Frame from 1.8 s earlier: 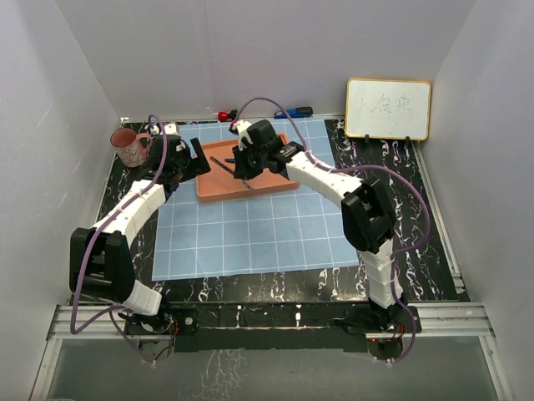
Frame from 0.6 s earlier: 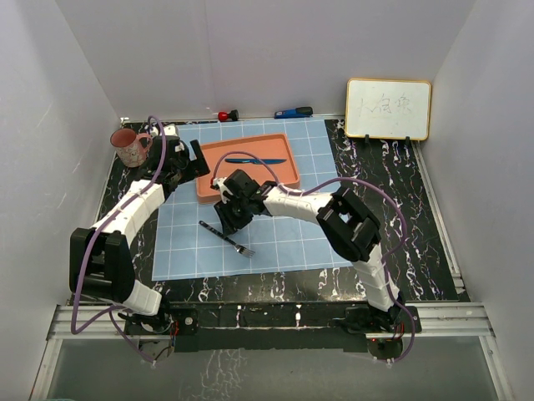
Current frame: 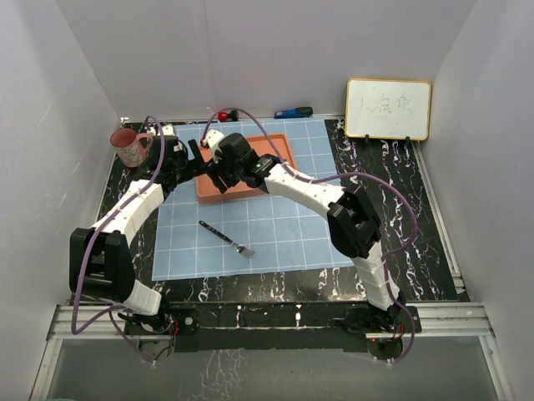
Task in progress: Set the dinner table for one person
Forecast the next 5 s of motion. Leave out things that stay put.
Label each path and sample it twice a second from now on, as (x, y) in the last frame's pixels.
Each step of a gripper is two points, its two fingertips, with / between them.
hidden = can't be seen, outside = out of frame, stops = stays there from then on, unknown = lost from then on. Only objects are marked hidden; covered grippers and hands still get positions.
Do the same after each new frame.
blue knife: hidden hidden hidden (253, 165) (249, 168) (248, 170) (248, 170) (248, 170) (246, 170) (244, 171) hidden
robot's left gripper: (178, 176)/(204, 165) (161, 182)/(186, 167) (152, 184)/(176, 167) (158, 182)/(182, 166) (161, 184)/(185, 168) (163, 184)/(186, 169) (170, 185)/(192, 170) (169, 187)/(192, 172) (169, 190)/(192, 175) (170, 194)/(193, 180) (172, 194)/(194, 180)
robot's right gripper: (216, 184)/(228, 172) (240, 175)/(253, 163) (231, 166)/(244, 149) (237, 168)/(247, 157) (239, 166)/(241, 164) (242, 162)/(244, 160) (237, 154)/(248, 146) (235, 165)/(246, 157) (231, 165)/(239, 158) (229, 166)/(233, 163) (234, 163)/(237, 160)

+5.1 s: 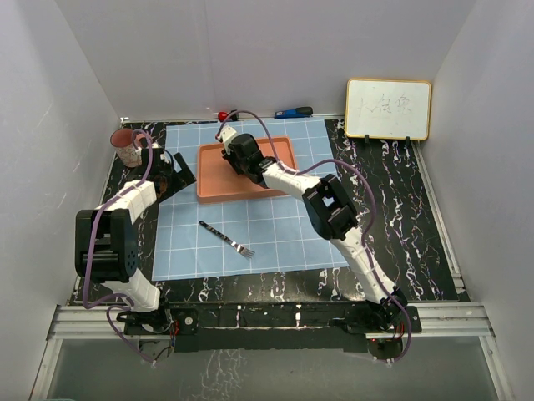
blue knife: hidden (254, 173) (254, 173) (254, 173) (254, 173) (257, 171) (261, 164) (254, 169) stops
robot's left gripper: (172, 194)/(194, 180) (173, 194)/(195, 180) (174, 194)/(197, 180) (174, 193)/(197, 180) (175, 195)/(197, 181) (174, 195)/(197, 182) (173, 196)/(196, 183) (173, 196)/(197, 183) (193, 182)/(215, 171) (205, 169)/(227, 159) (220, 162)/(241, 152)
robot's right gripper: (234, 163)/(238, 160) (240, 156)/(241, 154) (235, 146)/(245, 138) (235, 161)/(245, 153) (235, 169)/(245, 161) (243, 163)/(245, 161) (246, 156)/(248, 154) (253, 142)/(255, 140) (253, 156)/(260, 151) (258, 173)/(265, 168) (257, 184)/(264, 179)

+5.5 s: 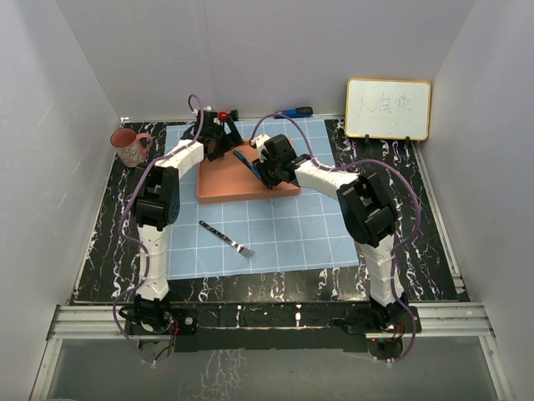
robot's left gripper: (224, 155)/(244, 143) (232, 152)/(244, 145) (240, 157)/(246, 153) (240, 159)/(241, 158) (236, 159)/(246, 155) (239, 155)/(250, 150) (244, 150)/(251, 147) (244, 149)/(245, 149) (241, 154)/(244, 152) (240, 154)/(248, 151) (242, 152)/(244, 152)
robot's right gripper: (263, 182)/(271, 177) (262, 184)/(270, 178) (261, 184)/(267, 180) (260, 184)/(265, 181) (255, 184)/(262, 179) (256, 182)/(264, 175) (258, 183)/(266, 177) (258, 182)/(265, 177) (256, 181)/(260, 178) (251, 184)/(259, 178) (251, 184)/(259, 178)

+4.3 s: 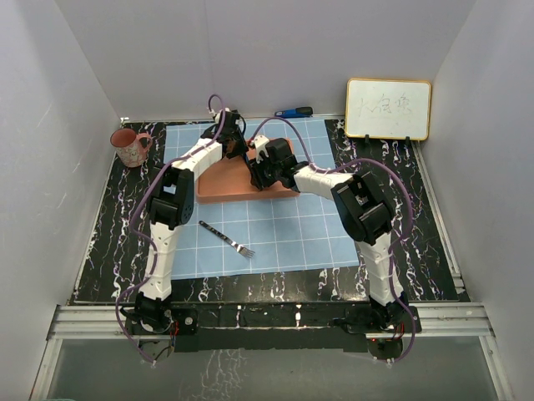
blue knife: (249, 165) (249, 165) (249, 165) (251, 166) (251, 166) (254, 166) (255, 167) (254, 166) (253, 165) (253, 162) (259, 156)
robot's left gripper: (240, 154)/(246, 152) (243, 152)/(244, 152) (242, 152)/(243, 152) (242, 152)/(243, 151) (241, 152)/(242, 152) (247, 156)/(248, 156) (241, 160)/(249, 158) (238, 156)/(244, 155) (242, 154)/(244, 153) (242, 154)/(245, 153) (250, 144)/(252, 143)
robot's right gripper: (251, 183)/(259, 178) (251, 184)/(259, 178) (255, 184)/(263, 178) (257, 182)/(259, 180) (260, 178)/(262, 177) (262, 176)/(264, 175) (261, 176)/(263, 175) (261, 175)/(263, 174) (259, 176)/(261, 175) (258, 177)/(260, 176) (263, 169)/(265, 168)

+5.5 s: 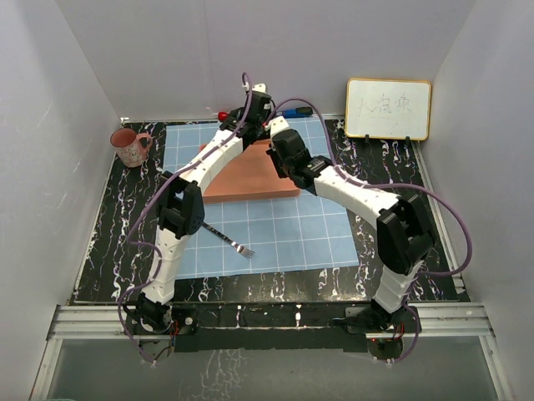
blue knife: (271, 150) (292, 160) (307, 171) (312, 188) (311, 215) (317, 218) stops
robot's left gripper: (273, 133)/(275, 133) (298, 145)/(300, 144) (312, 158)/(314, 158) (312, 178)/(314, 178) (314, 188)/(316, 188) (314, 196)/(315, 196) (293, 183)/(305, 186) (233, 153)/(250, 152) (244, 167)/(258, 166) stops
robot's right gripper: (282, 162)/(284, 161) (307, 173)/(310, 172) (319, 186)/(321, 186) (318, 203)/(321, 202) (330, 171)/(332, 171) (331, 158)/(334, 157) (326, 167)/(335, 166) (315, 203)/(318, 203) (317, 230)/(319, 230) (319, 240)/(322, 240) (322, 237)/(325, 237)

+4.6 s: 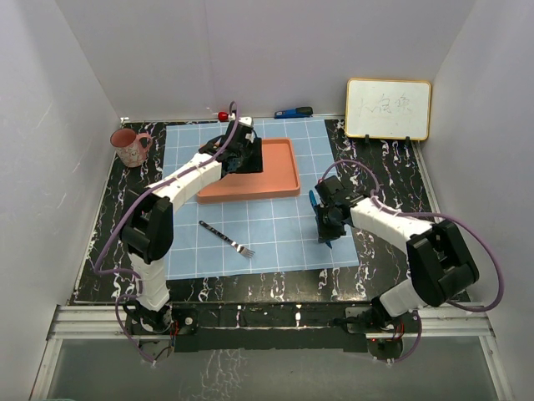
blue knife: (320, 219) (321, 218) (323, 217) (323, 214) (318, 211) (316, 208) stops
robot's right gripper: (319, 240)/(322, 240) (323, 236)/(325, 236) (330, 231)/(332, 230) (334, 218)/(336, 218) (330, 201)/(332, 200) (325, 186)/(327, 186) (316, 177)/(319, 177) (311, 176)/(314, 176) (296, 179)/(298, 179) (304, 207)/(306, 207) (302, 216)/(304, 215)

